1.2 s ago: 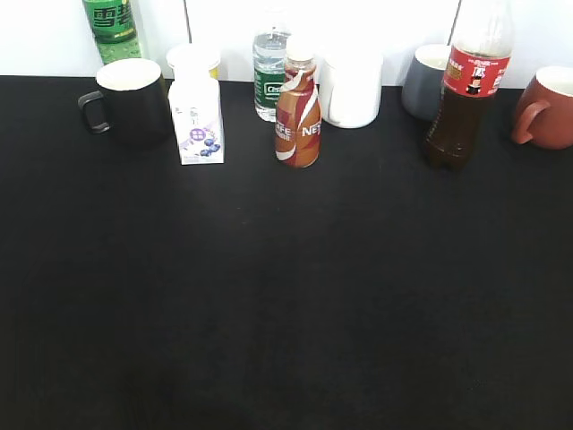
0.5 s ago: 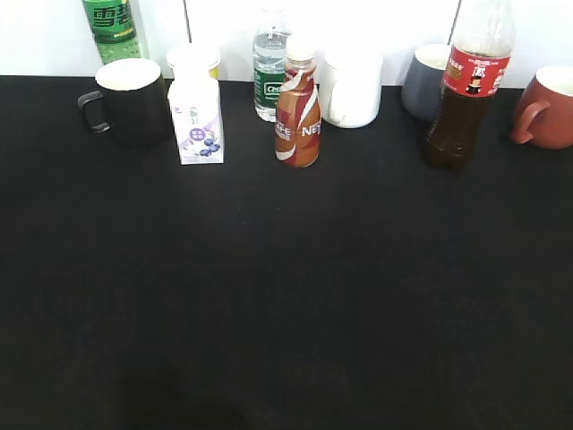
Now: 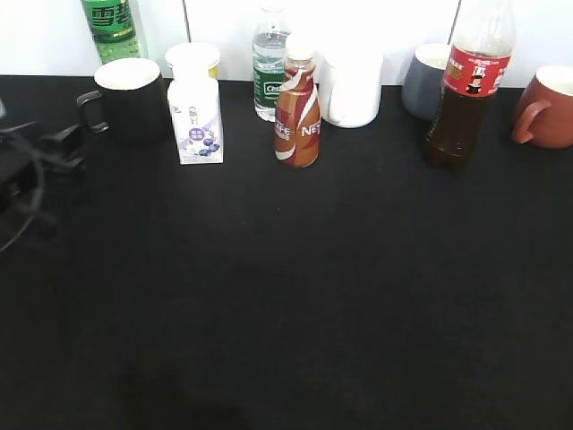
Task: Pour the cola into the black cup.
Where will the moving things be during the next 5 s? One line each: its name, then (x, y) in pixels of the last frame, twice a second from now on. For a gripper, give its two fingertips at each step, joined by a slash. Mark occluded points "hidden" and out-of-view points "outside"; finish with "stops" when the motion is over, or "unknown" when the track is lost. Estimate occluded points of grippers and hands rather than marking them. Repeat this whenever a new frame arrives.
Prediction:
black mug with white interior: (130, 103) (110, 120) (90, 137) (71, 153) (82, 160) (95, 166) (124, 192) (160, 227) (162, 231) (162, 228) (157, 220)
cola bottle with red label: (468, 82) (468, 82) (468, 82) (468, 82) (461, 70) (454, 58) (387, 72) (288, 106) (288, 104) (286, 95) (283, 82)
robot's left gripper: (41, 135)/(75, 136) (80, 97)/(86, 97) (30, 69)/(33, 69) (22, 117)/(24, 118) (22, 116)/(24, 116) (21, 116)/(24, 116) (114, 154)/(116, 155) (128, 165)/(131, 167) (132, 165)/(135, 167) (132, 164)/(135, 166) (128, 159)/(131, 161)
robot's right gripper: outside outside outside outside (472, 119)/(530, 121) (434, 106)/(466, 105) (317, 91)/(344, 64) (313, 102)/(318, 63) (324, 70)/(324, 32) (324, 60)/(325, 23) (319, 60)/(329, 20)

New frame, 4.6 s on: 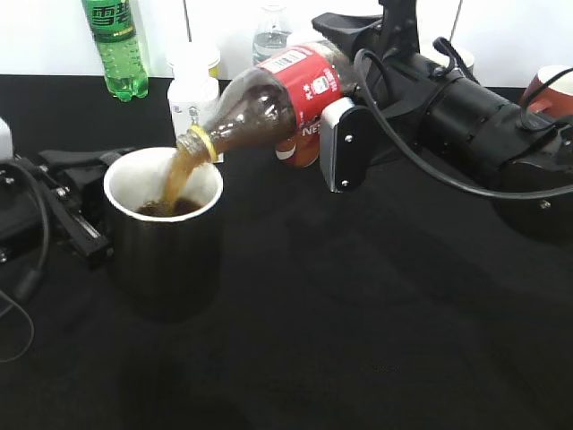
black mug with white interior: (160, 226) (157, 219) (100, 149) (114, 126) (124, 109) stops
cola bottle with red label: (285, 93) (282, 79) (347, 49) (402, 56) (450, 66) (453, 78) (433, 76) stops
robot's left gripper: (129, 161)/(132, 163) (127, 158)/(130, 160) (48, 113)/(52, 114) (74, 97)/(77, 97) (36, 119)/(59, 119) (17, 126)/(43, 126) (24, 165)/(54, 165) outside outside stops
robot's right gripper: (324, 59)/(325, 22) (312, 71)/(322, 32) (303, 69)/(333, 60) (382, 89)/(412, 83) (426, 75)/(458, 72) (404, 96)/(432, 93) (417, 126)/(467, 119) outside outside outside outside

